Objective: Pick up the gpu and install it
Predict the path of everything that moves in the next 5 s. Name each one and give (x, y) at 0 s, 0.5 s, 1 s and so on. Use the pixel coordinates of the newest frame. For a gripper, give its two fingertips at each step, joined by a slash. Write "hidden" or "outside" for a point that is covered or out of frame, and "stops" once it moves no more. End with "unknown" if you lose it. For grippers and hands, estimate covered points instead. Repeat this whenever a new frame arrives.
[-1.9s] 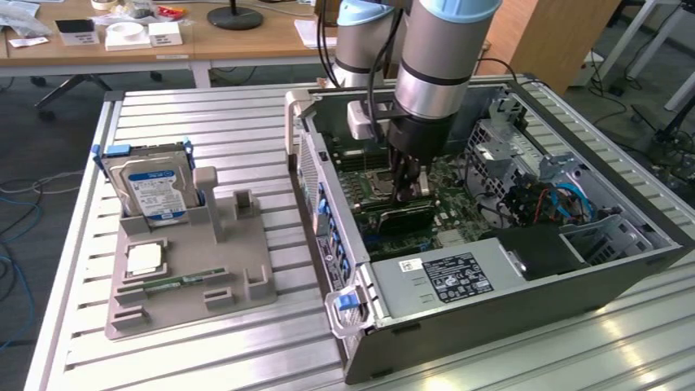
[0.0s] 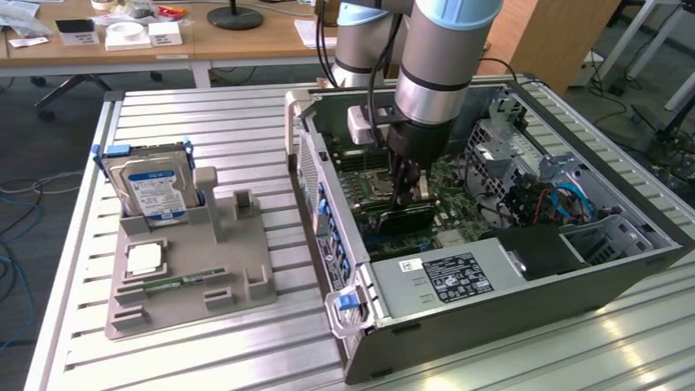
gripper: (396, 208)/(397, 208) (396, 208)/(396, 209) (396, 209)/(396, 209) (395, 209)/(396, 210) (395, 210)/(395, 210) (394, 210)/(394, 210) (394, 210)/(394, 210) (394, 210)/(395, 210) (395, 206)/(396, 206) (397, 201)/(397, 201) (399, 194)/(399, 195)

